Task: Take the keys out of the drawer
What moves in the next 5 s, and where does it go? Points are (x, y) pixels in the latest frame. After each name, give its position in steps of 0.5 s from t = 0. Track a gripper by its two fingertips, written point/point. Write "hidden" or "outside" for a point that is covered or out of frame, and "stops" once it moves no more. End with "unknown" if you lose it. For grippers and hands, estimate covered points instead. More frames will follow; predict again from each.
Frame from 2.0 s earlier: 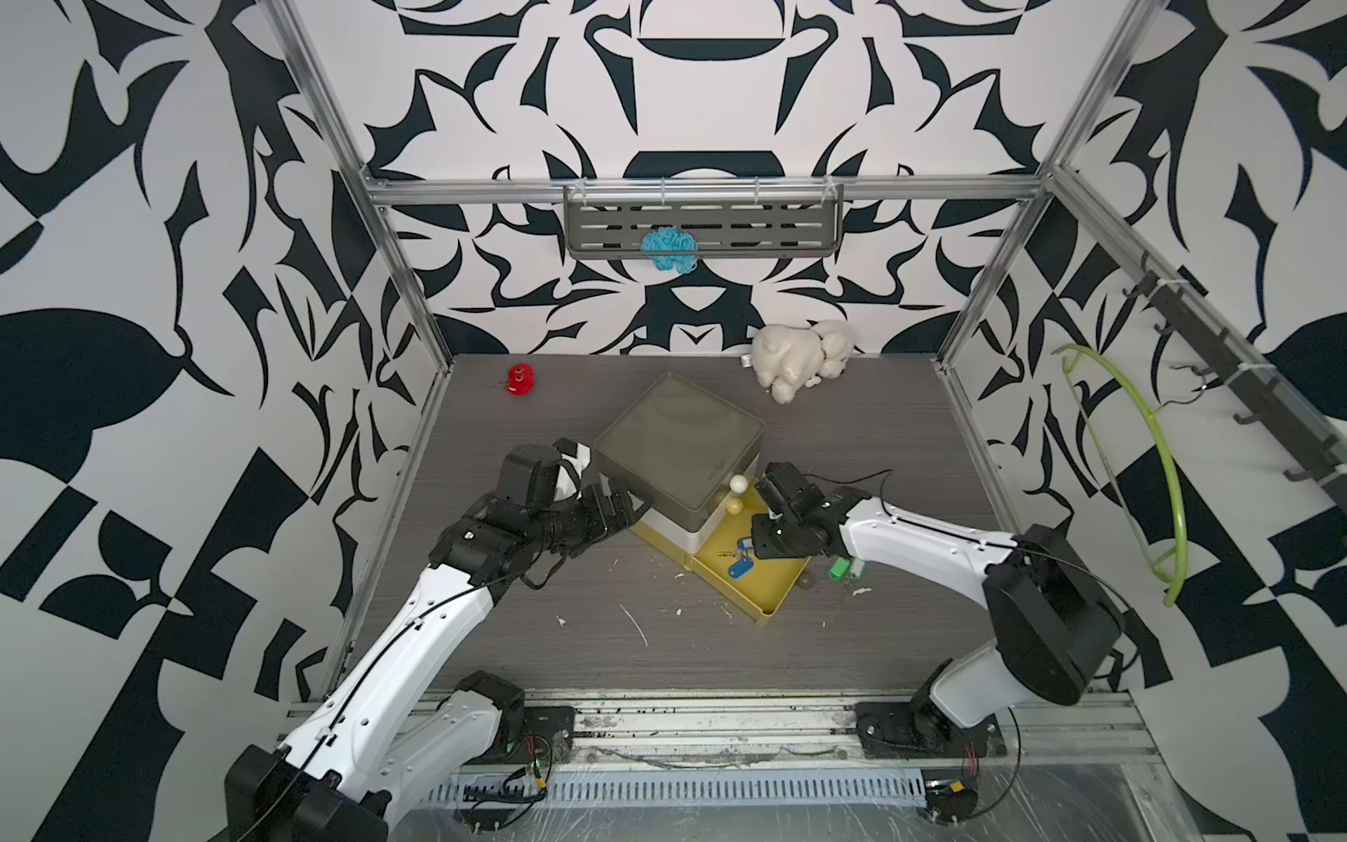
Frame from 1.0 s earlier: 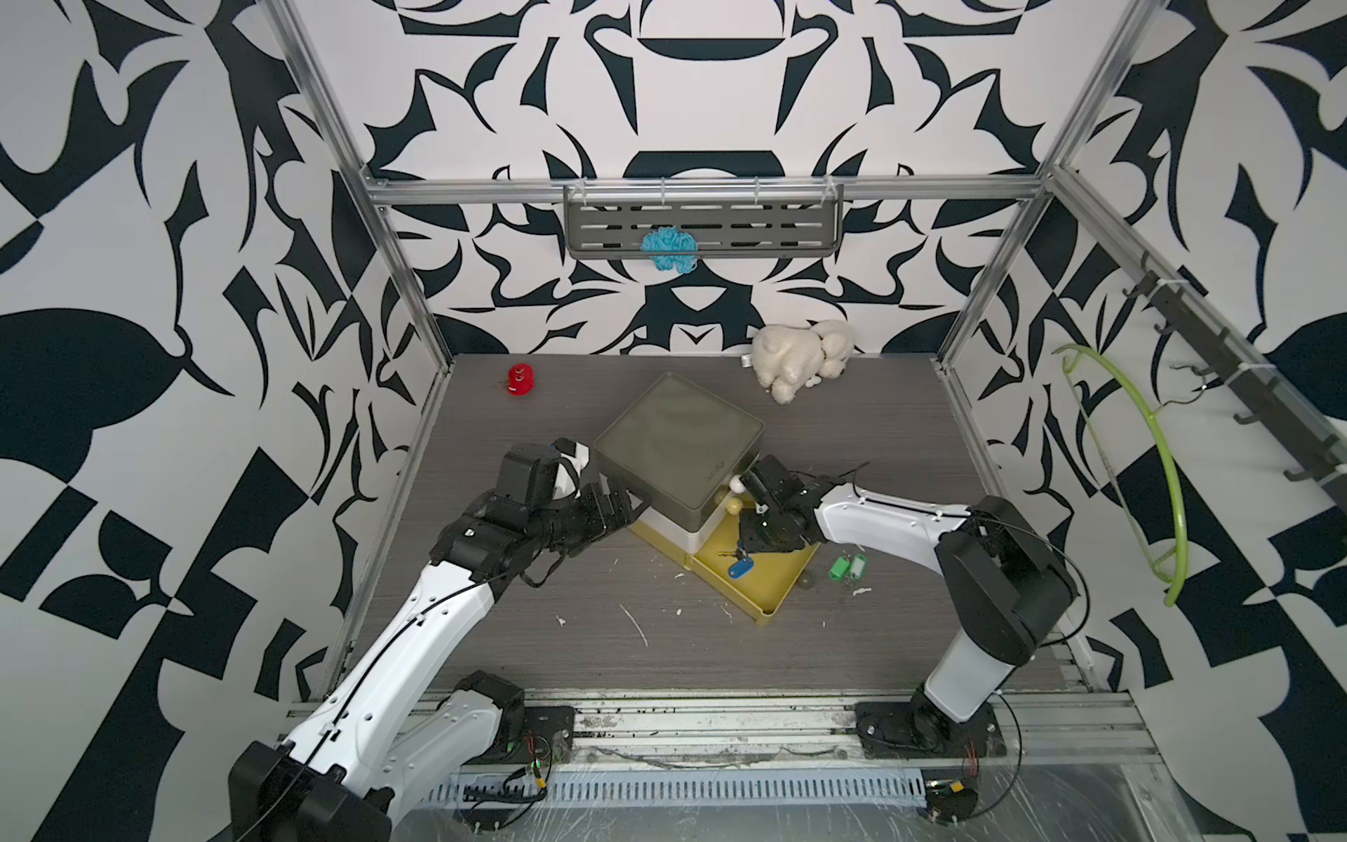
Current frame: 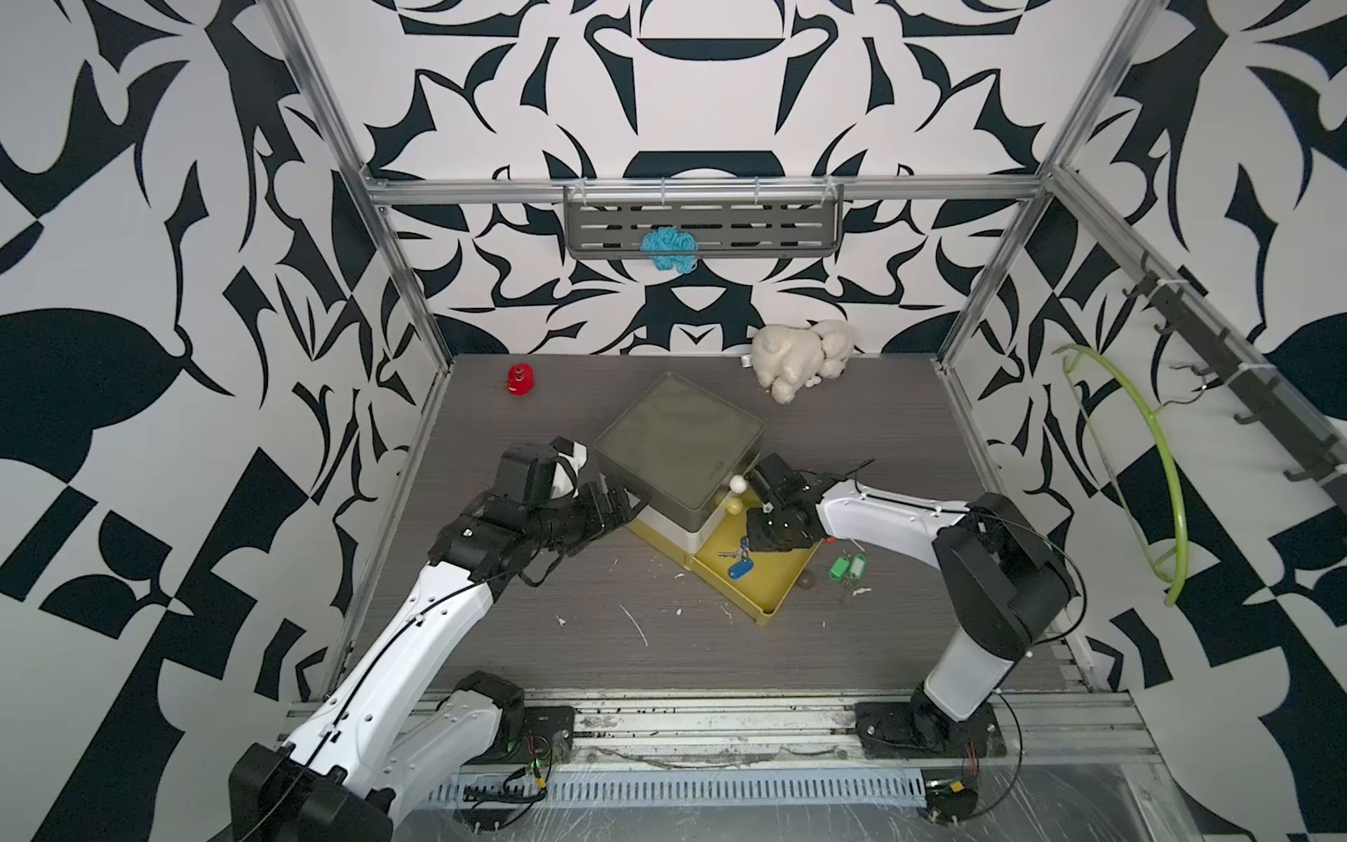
right gripper: (749, 549)/(747, 539) (756, 548)/(754, 539) (761, 552)/(757, 542) (759, 552)/(756, 543) (759, 550)/(757, 542) (761, 548)/(759, 539) (769, 530)/(767, 522) (796, 512)/(793, 504) (826, 510)/(824, 502) (821, 500)/(819, 491) (812, 488)/(809, 481)

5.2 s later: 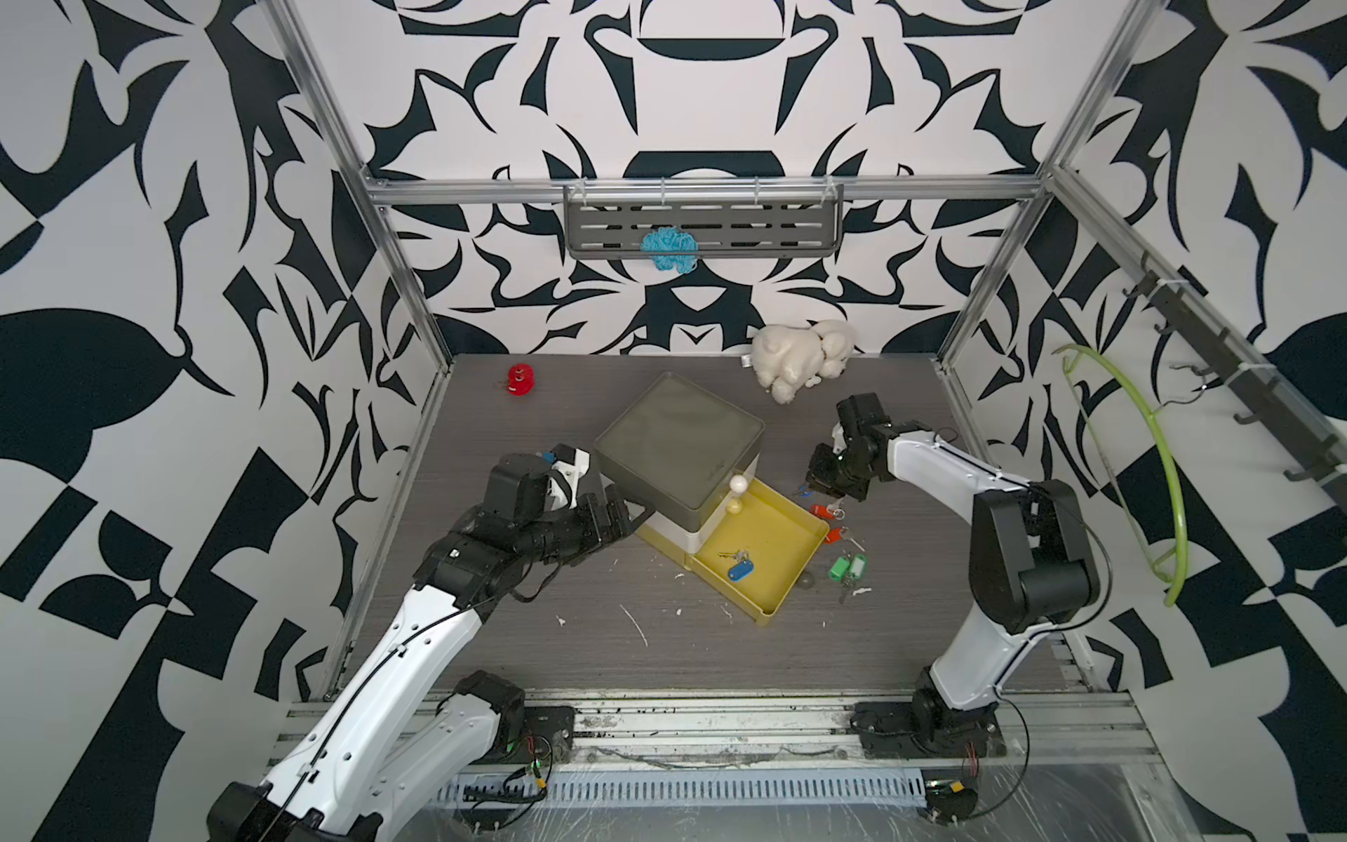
left gripper: (650, 514)/(636, 499) (650, 512)/(636, 497) (652, 509)/(638, 494) (652, 502)/(637, 488) (645, 491)/(631, 476) (628, 497)/(620, 481) (616, 502)/(617, 487) (612, 512)/(615, 495) (610, 514)/(612, 497) (608, 520)/(610, 505) (605, 524)/(607, 508)
right gripper: (808, 484)/(806, 478) (812, 474)/(808, 467) (819, 477)/(810, 467) (816, 467)/(808, 458) (810, 463)/(802, 450) (779, 493)/(772, 477) (737, 547)/(733, 530) (745, 573)/(739, 558) stops

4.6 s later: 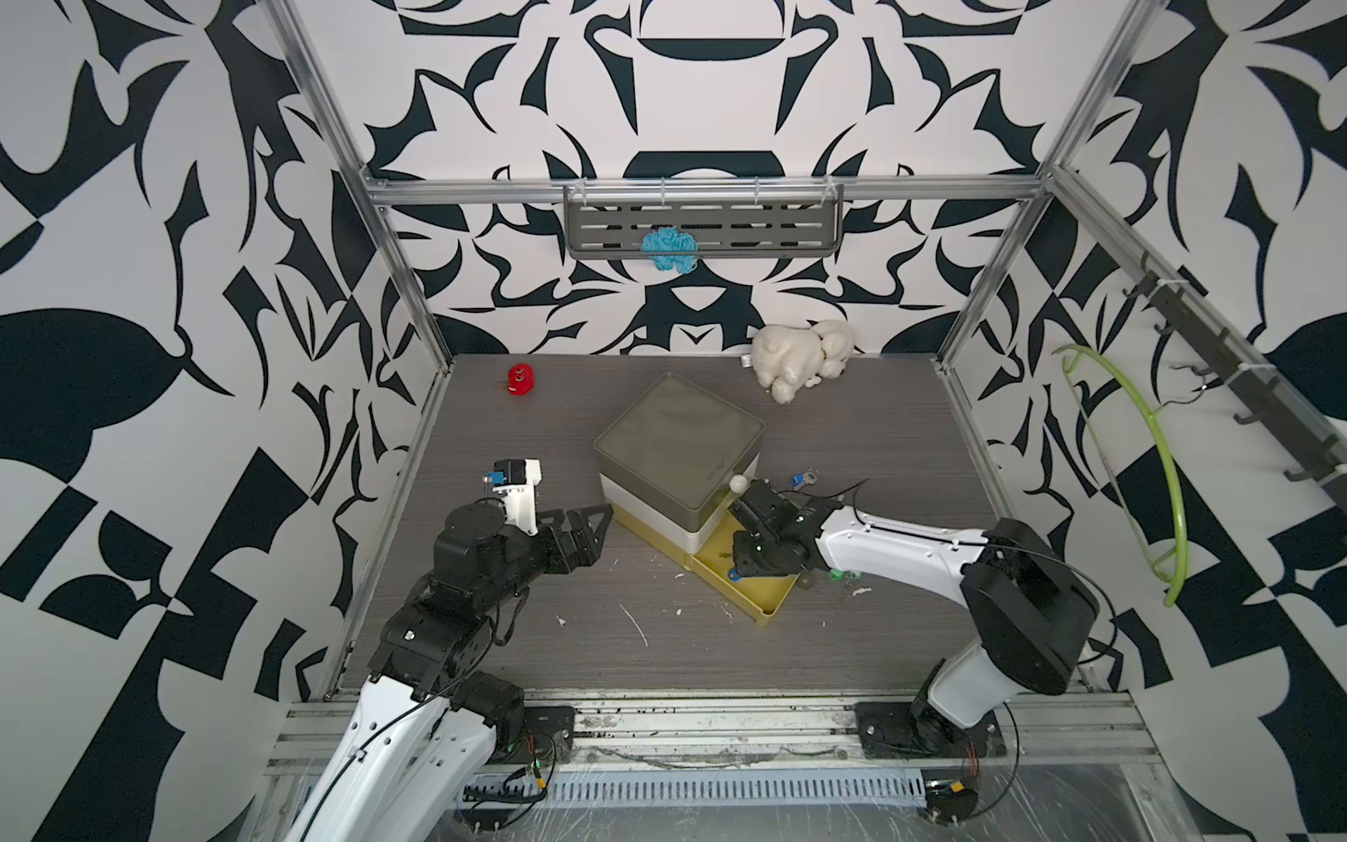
key with blue tag: (737, 568) (737, 568) (737, 569) (739, 572) (760, 578) (776, 546) (793, 499) (803, 462) (796, 444) (785, 460) (781, 464)
right gripper: (739, 573)/(732, 558) (739, 571)/(732, 559) (738, 570)/(732, 560) (736, 569)/(732, 563) (753, 572)/(747, 568) (777, 546)/(771, 541) (798, 505)/(793, 499) (809, 459)/(804, 453) (796, 438)/(792, 431) (785, 451)/(781, 444) (787, 452)/(781, 446)

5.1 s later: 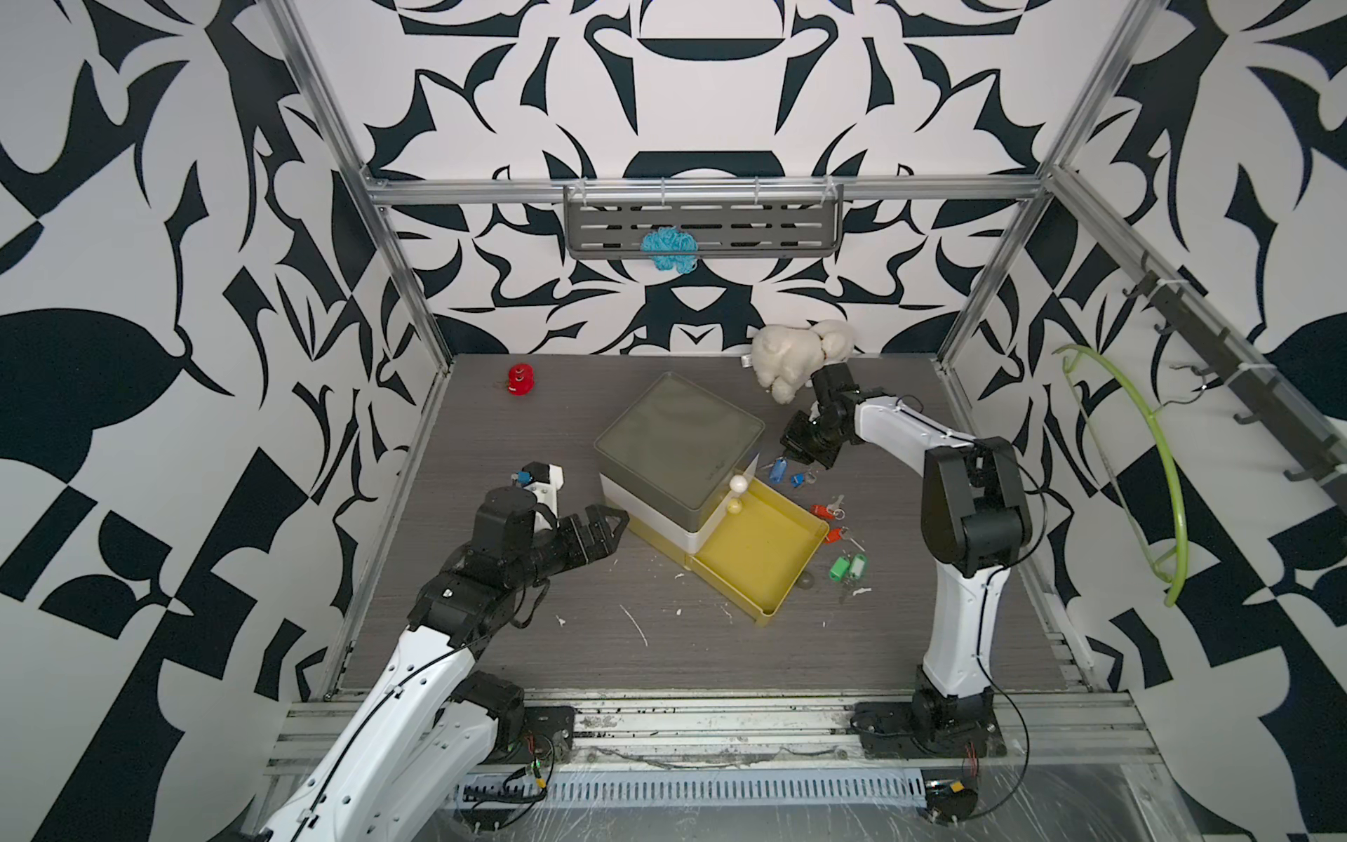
left gripper: (627, 518)/(621, 507) (629, 520)/(623, 507) (629, 520)/(623, 507) (629, 519)/(623, 506) (629, 518)/(623, 505) (626, 514)/(620, 502) (633, 481)/(626, 468) (650, 442)/(638, 429) (676, 423)/(662, 410) (700, 420)/(686, 405) (707, 429)/(692, 414)
right gripper: (787, 453)/(781, 446) (798, 447)/(791, 437) (803, 451)/(794, 437) (809, 456)/(798, 440) (811, 458)/(798, 443) (813, 457)/(801, 444) (827, 472)/(815, 460) (844, 499)/(834, 486) (855, 538)/(845, 525) (854, 575)/(848, 561) (851, 592)/(844, 579)

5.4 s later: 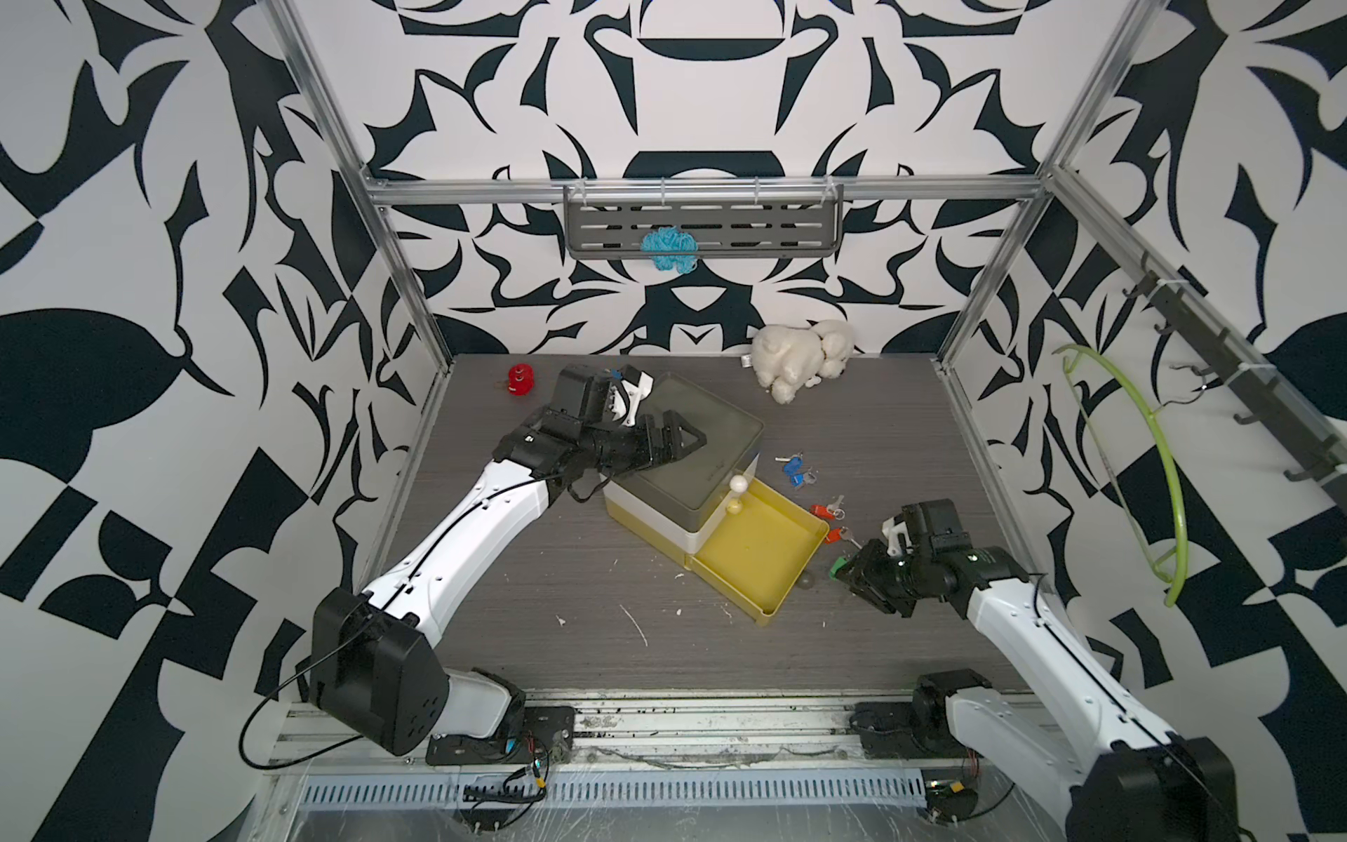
yellow drawer: (756, 549) (756, 549) (756, 549) (747, 543) (738, 537) (728, 531) (718, 523) (709, 516) (701, 510) (695, 507) (691, 505)
right gripper: (846, 585)/(838, 573) (836, 579)/(827, 566) (819, 573)/(812, 560) (804, 566)/(798, 556) (794, 561)/(788, 550) (785, 556)/(778, 545) (775, 548)/(769, 537) (765, 538)/(759, 528) (758, 531)/(751, 521) (752, 528)/(746, 519) (748, 526)/(742, 518)

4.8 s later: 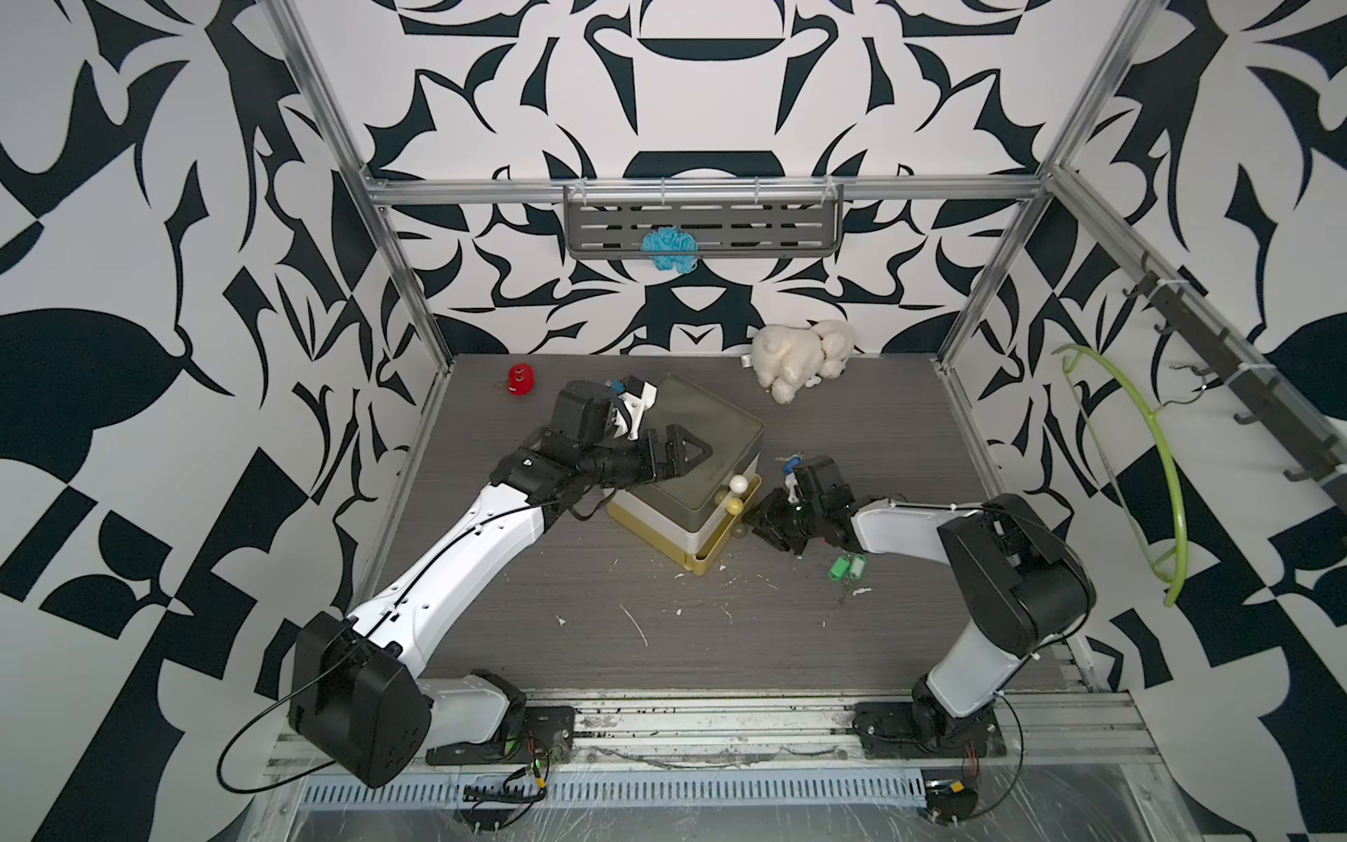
left gripper: (711, 453)/(697, 438) (710, 454)/(697, 440) (708, 457)/(695, 443) (705, 461)/(692, 446) (702, 465)/(689, 450) (686, 465)/(673, 450) (641, 492)/(632, 476) (596, 518)/(591, 501) (581, 528)/(577, 507) (572, 525)/(566, 502) (569, 516)/(561, 494)
right gripper: (749, 526)/(743, 518) (746, 526)/(741, 518) (744, 526)/(739, 518) (742, 526)/(738, 517) (741, 524)/(737, 516) (739, 524)/(735, 516) (792, 514)/(788, 501) (846, 503)/(842, 486) (880, 516)/(884, 493) stops

